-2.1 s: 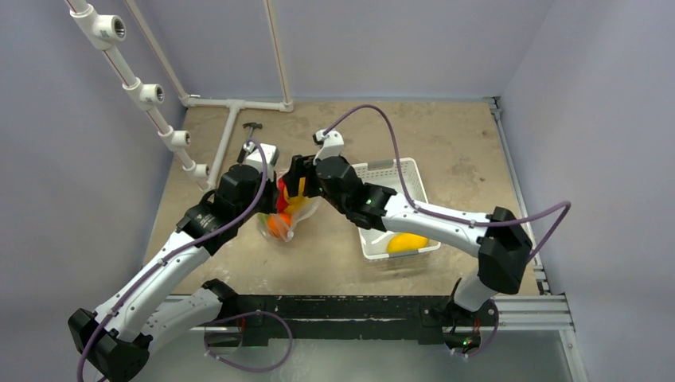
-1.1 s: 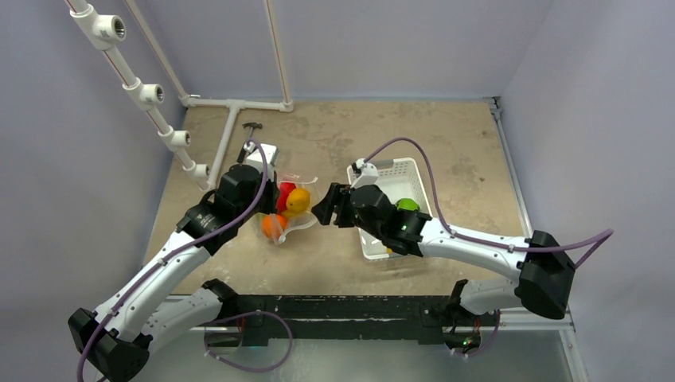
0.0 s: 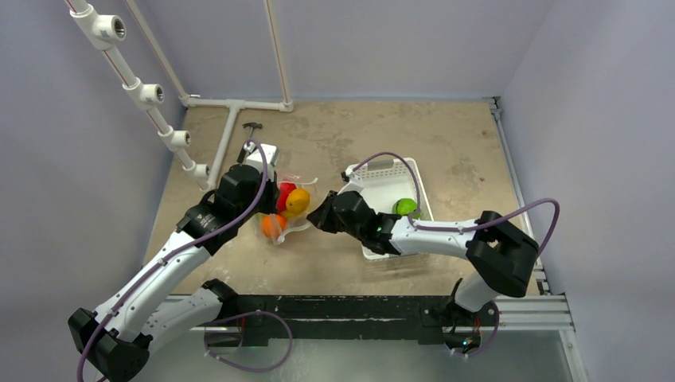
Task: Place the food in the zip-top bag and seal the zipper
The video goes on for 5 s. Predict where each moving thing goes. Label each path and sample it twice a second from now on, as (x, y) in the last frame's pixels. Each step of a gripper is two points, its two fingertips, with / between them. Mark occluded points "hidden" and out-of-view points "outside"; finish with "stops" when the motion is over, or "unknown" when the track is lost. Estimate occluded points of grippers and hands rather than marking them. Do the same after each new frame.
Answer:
clear zip-top bag: (288, 210) (295, 207) (301, 204) (313, 209) (306, 202) (294, 206) (293, 206) (293, 209) (291, 213) (287, 218) (287, 220)
round golden-yellow toy fruit: (298, 201) (306, 204) (312, 198) (324, 198) (316, 197) (302, 203) (300, 205) (299, 207) (298, 212) (294, 216) (295, 218)
toy orange: (274, 226) (287, 225) (302, 225) (316, 226) (307, 224) (293, 229) (291, 231) (289, 233) (284, 236) (278, 241) (277, 242)
red toy apple: (280, 199) (286, 198) (290, 198) (300, 198) (294, 196) (281, 197) (280, 198) (280, 199) (280, 201) (277, 204) (277, 205)
small red toy fruit: (288, 191) (305, 190) (312, 188) (315, 191) (311, 186) (296, 192) (294, 193) (294, 195) (295, 197) (290, 202) (289, 203)
light green toy fruit: (263, 216) hidden hidden (309, 216) hidden (280, 219) (278, 220) (277, 221) (274, 224) (265, 227) (263, 228)
robot's left gripper: (280, 192)/(280, 192) (276, 189)/(276, 189) (266, 182)/(266, 182) (283, 208)/(283, 208) (273, 190)/(273, 190) stops
robot's right gripper: (309, 216)/(309, 217) (312, 203)/(312, 203) (321, 180)/(321, 180) (329, 194)/(329, 194) (325, 184)/(325, 184) (320, 190)/(322, 190) (332, 184)/(350, 183) (351, 185)/(380, 192) (373, 196)/(401, 211) (392, 191)/(418, 209) (393, 199)/(419, 215)

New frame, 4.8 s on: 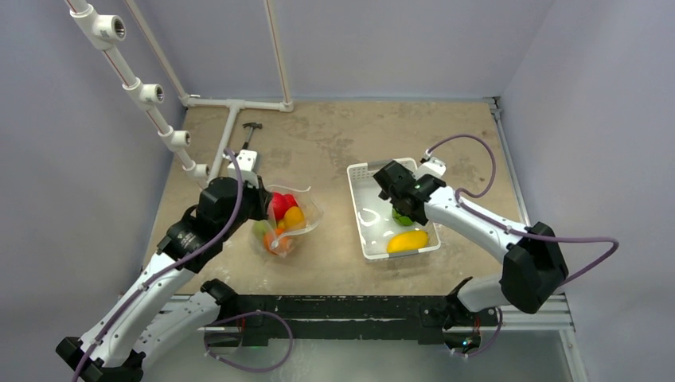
green toy watermelon: (403, 213) (403, 213) (400, 207) (390, 186) (378, 169) (338, 184) (314, 194) (302, 197) (291, 200) (286, 201) (284, 199)
robot's right gripper: (394, 194)/(419, 212) (394, 205)/(419, 220) (396, 205)/(413, 214) (387, 196)/(407, 204) (370, 165)/(390, 169) (338, 181)/(354, 174) (301, 205)/(317, 194) (285, 208)/(304, 198) (281, 203)/(302, 196) (277, 200)/(305, 193) (276, 186)/(306, 179)

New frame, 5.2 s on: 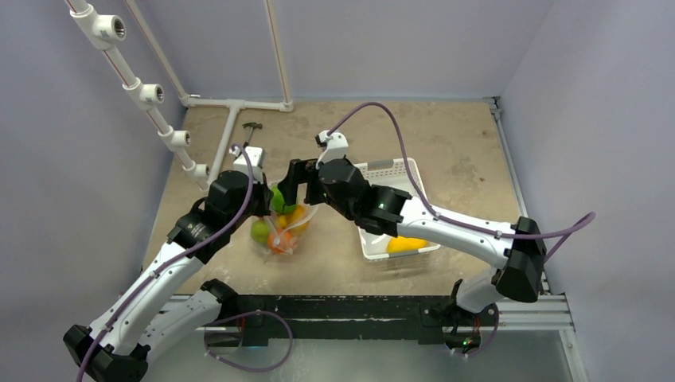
clear zip-top bag: (283, 217) (283, 216) (283, 216) (284, 214) (290, 206) (297, 202) (306, 205) stops
green toy watermelon: (283, 198) (283, 198) (283, 198) (285, 197) (288, 191) (293, 193) (297, 202) stops
round golden-yellow toy fruit: (296, 217) (297, 218) (297, 217) (299, 214) (306, 206) (314, 203) (322, 206) stops
toy orange: (281, 242) (281, 242) (281, 241) (285, 239) (297, 231) (308, 228) (318, 230) (317, 232) stops
red toy apple: hidden hidden hidden hidden (278, 202) (285, 198) (294, 198) stops
light green toy fruit: (262, 230) (262, 230) (262, 230) (266, 229) (278, 225) (290, 221) (301, 221) stops
robot's right gripper: (281, 183)/(311, 178) (302, 201)/(325, 200) (311, 207)/(317, 207) (314, 203)/(314, 203) (315, 189)/(315, 189) (315, 182)/(315, 182) (316, 186)/(323, 185) (336, 187)/(354, 187) (349, 210)/(365, 211) (353, 219)/(361, 219) (357, 209)/(357, 209)

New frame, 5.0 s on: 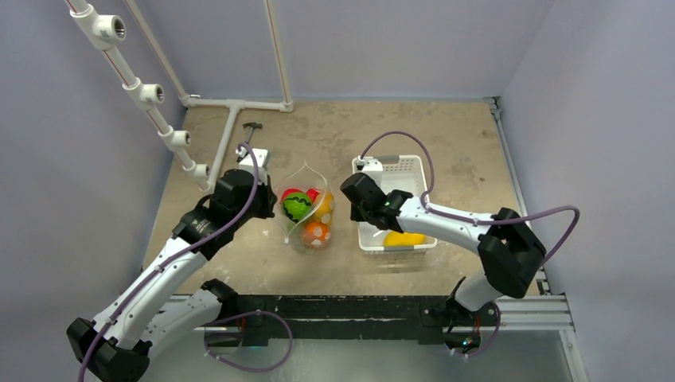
yellow toy mango: (405, 238) (399, 214) (397, 203) (397, 203) (397, 203) (397, 203) (397, 203) (397, 203) (395, 200) (390, 191) (386, 183)
white plastic basket: (393, 204) (388, 183) (385, 173) stops
robot's right gripper: (357, 209)/(357, 209) (356, 178)/(356, 178) (347, 175)/(352, 175) (344, 149)/(373, 153) (361, 171)/(388, 184) (370, 169)/(393, 188) (375, 171)/(397, 191) (377, 180)/(400, 198) (377, 182)/(401, 199) (376, 188)/(399, 203) (374, 175)/(398, 191)

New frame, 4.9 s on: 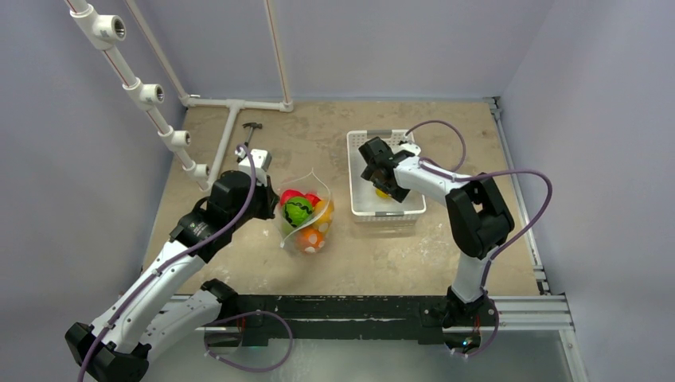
yellow toy mango: (386, 184) (385, 183) (386, 183) (385, 171) (384, 150) (378, 135) (358, 147) (305, 183) (299, 198) (302, 194) (297, 205)
robot's right gripper: (374, 178)/(397, 194) (377, 174)/(401, 189) (382, 180)/(400, 190) (387, 177)/(402, 186) (382, 157)/(399, 165) (368, 136)/(385, 138) (345, 154)/(359, 148) (300, 194)/(313, 183) (295, 209)/(310, 199) (299, 204)/(315, 194) (292, 216)/(308, 204)

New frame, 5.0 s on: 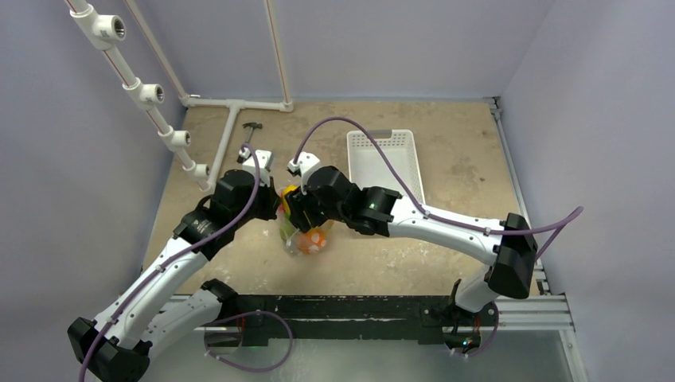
yellow toy mango: (296, 206) (298, 211) (302, 212) (310, 201) (311, 201) (310, 200) (309, 198) (310, 198) (310, 198) (307, 193) (301, 185)
robot's right gripper: (292, 217)/(307, 205) (295, 224)/(310, 211) (291, 215)/(308, 205) (299, 202)/(317, 194) (292, 197)/(318, 189) (305, 187)/(331, 182) (324, 201)/(338, 201) (331, 196)/(339, 197) (329, 194)/(330, 194) (327, 189)/(327, 189) (318, 178)/(318, 178)

